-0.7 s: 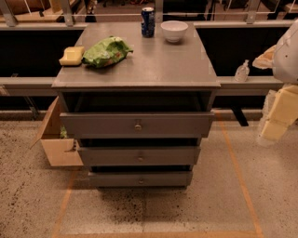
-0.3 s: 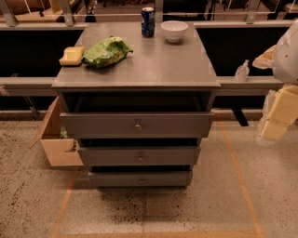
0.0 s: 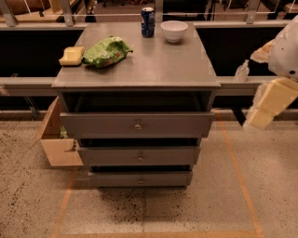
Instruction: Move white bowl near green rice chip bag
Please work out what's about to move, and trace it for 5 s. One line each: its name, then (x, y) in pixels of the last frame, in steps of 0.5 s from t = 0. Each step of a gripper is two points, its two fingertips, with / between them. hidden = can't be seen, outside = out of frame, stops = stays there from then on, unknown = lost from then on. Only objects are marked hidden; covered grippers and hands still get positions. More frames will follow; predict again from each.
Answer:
white robot gripper with cream fingers: (249, 128)/(252, 57) (221, 85)/(244, 35) (196, 57)/(234, 25) (180, 42)/(228, 22) (180, 39)/(229, 21) (179, 39)/(229, 22) (177, 40)/(227, 24) (178, 44)/(226, 28) (178, 46)/(224, 28) (178, 43)/(223, 25) (176, 39)/(219, 19)

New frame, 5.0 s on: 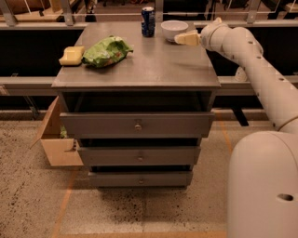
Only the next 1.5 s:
white robot gripper with cream fingers: (176, 39)/(219, 19) (173, 39)/(215, 20) (170, 40)/(211, 22) (168, 40)/(207, 26)

